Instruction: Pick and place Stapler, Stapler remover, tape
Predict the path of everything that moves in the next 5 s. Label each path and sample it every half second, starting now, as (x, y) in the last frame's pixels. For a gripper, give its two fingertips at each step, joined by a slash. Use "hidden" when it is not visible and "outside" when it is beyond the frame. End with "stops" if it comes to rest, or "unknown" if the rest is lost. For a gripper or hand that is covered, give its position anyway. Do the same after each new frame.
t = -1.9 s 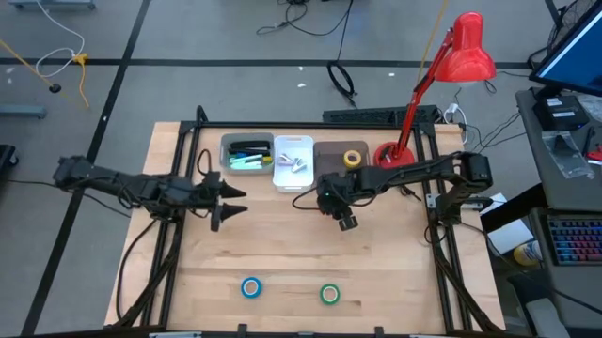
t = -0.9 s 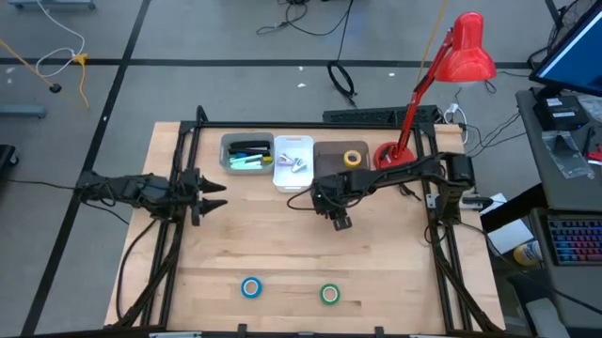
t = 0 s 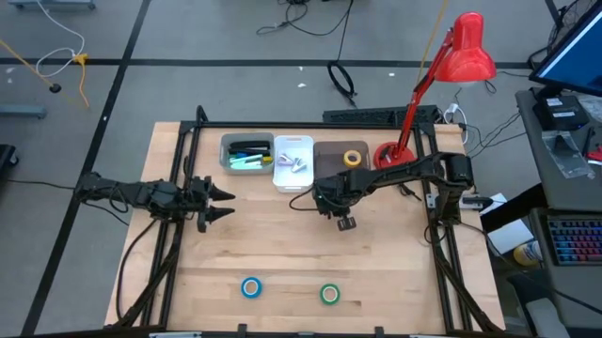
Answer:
robot's right gripper: (333, 212)/(333, 210) (326, 176)/(326, 174) (324, 160)/(324, 158) (330, 165)/(330, 164) (330, 165)/(330, 163) (332, 166)/(332, 163) (332, 163)/(332, 157) (334, 183)/(333, 176) (341, 248)/(338, 240) (330, 282)/(326, 273) (326, 293)/(324, 284)

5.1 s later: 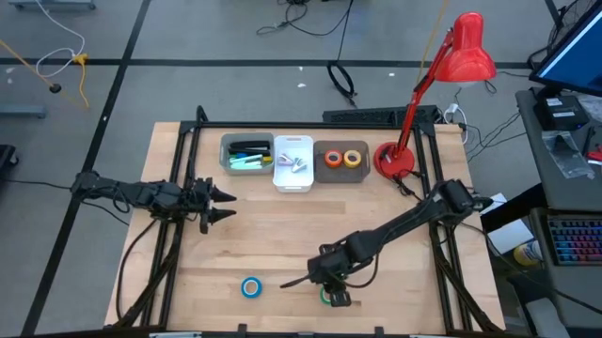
green tape roll: (329, 294) (329, 294) (330, 292) (332, 289) (322, 254) (329, 177) (342, 161) (353, 163) stops
robot's right gripper: (327, 293)/(325, 284) (329, 289)/(326, 277) (330, 292)/(328, 281) (330, 286)/(330, 280) (321, 260)/(321, 258) (325, 166)/(326, 164) (347, 148)/(347, 147) (353, 160)/(353, 158) (350, 162)/(350, 160) (351, 166)/(350, 163) (351, 167)/(351, 158)

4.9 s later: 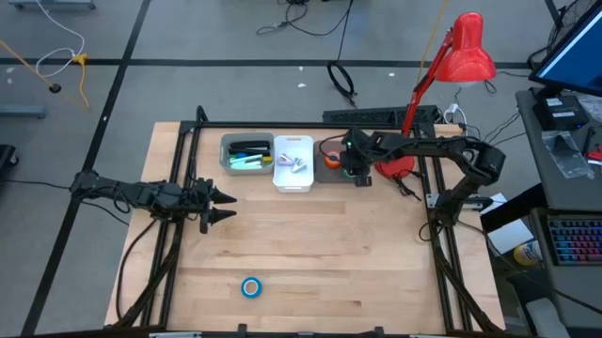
blue tape roll: (251, 287) (251, 287) (251, 287) (251, 287) (251, 287) (251, 287) (251, 287) hidden hidden hidden (265, 292)
robot's left gripper: (237, 201)/(236, 213) (237, 201)/(236, 213) (237, 199)/(235, 208) (236, 201)/(232, 210) (241, 218)/(243, 230) (251, 247)/(257, 259) (237, 272)/(247, 282) (239, 270)/(250, 280) (241, 278)/(251, 289) (250, 281)/(253, 285) (260, 274)/(261, 275)
robot's right gripper: (350, 169)/(350, 162) (350, 156)/(351, 146) (350, 160)/(354, 151) (357, 182)/(360, 175) (372, 180)/(373, 173) (385, 186)/(384, 178) stops

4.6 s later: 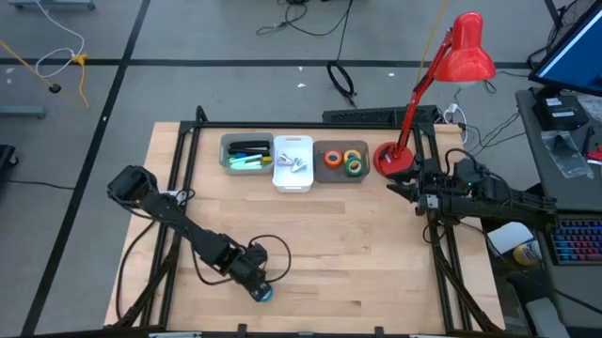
blue tape roll: (263, 292) (266, 292) (268, 292) (269, 292) (269, 292) (268, 290) (285, 276) (324, 227) (336, 187) (337, 170) (337, 172)
robot's left gripper: (257, 281)/(257, 282) (260, 276)/(261, 277) (263, 277)/(266, 281) (263, 277)/(267, 281) (258, 279)/(266, 288) (259, 280)/(263, 284) (275, 272)/(277, 273) (325, 223)/(326, 224) (334, 178)/(335, 180) (334, 165)/(336, 167) (334, 167)/(335, 168)
robot's right gripper: (387, 186)/(386, 177) (383, 189)/(383, 181) (381, 189)/(381, 181) (381, 189)/(380, 181) (381, 189)/(380, 181) (381, 189)/(380, 181) (381, 190)/(380, 182) (383, 199)/(379, 191) (366, 197)/(361, 184) (349, 186)/(346, 173) (339, 180)/(336, 167)

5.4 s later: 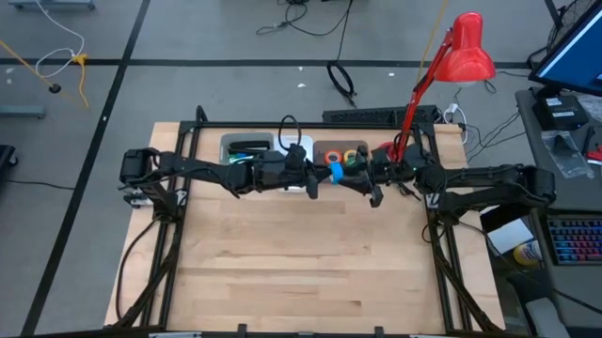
blue tape roll: (336, 173) (336, 173) (336, 173) (336, 167) (337, 162) (325, 158) (323, 155) (330, 161) (334, 165) stops
robot's left gripper: (333, 167)/(334, 169) (333, 167)/(334, 168) (333, 166)/(335, 169) (317, 186)/(322, 192) (289, 198)/(294, 205) (279, 176)/(284, 185) (252, 176)/(254, 185) (232, 169)/(233, 178) (237, 182)/(237, 191) (240, 192)/(240, 201) (240, 192)/(240, 201)
robot's right gripper: (338, 180)/(336, 172) (337, 179)/(337, 177) (338, 180)/(337, 178) (335, 179)/(335, 177) (336, 171)/(336, 169) (323, 165)/(324, 162) (323, 159)/(324, 157) (332, 169)/(332, 167) (335, 172)/(335, 170) (333, 175)/(334, 171) (330, 168)/(333, 159)

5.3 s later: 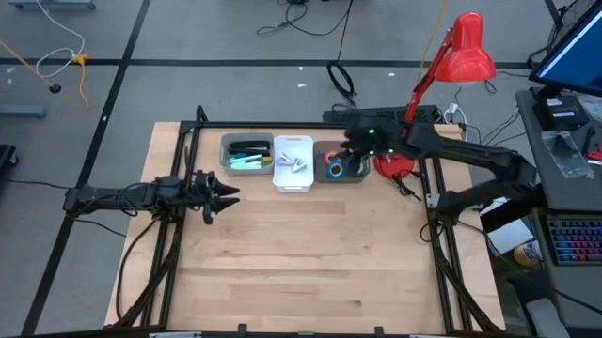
robot's right gripper: (335, 156)/(339, 148) (353, 161)/(356, 153) (371, 181)/(373, 173) (382, 180)/(383, 172) (381, 178)/(384, 171) stops

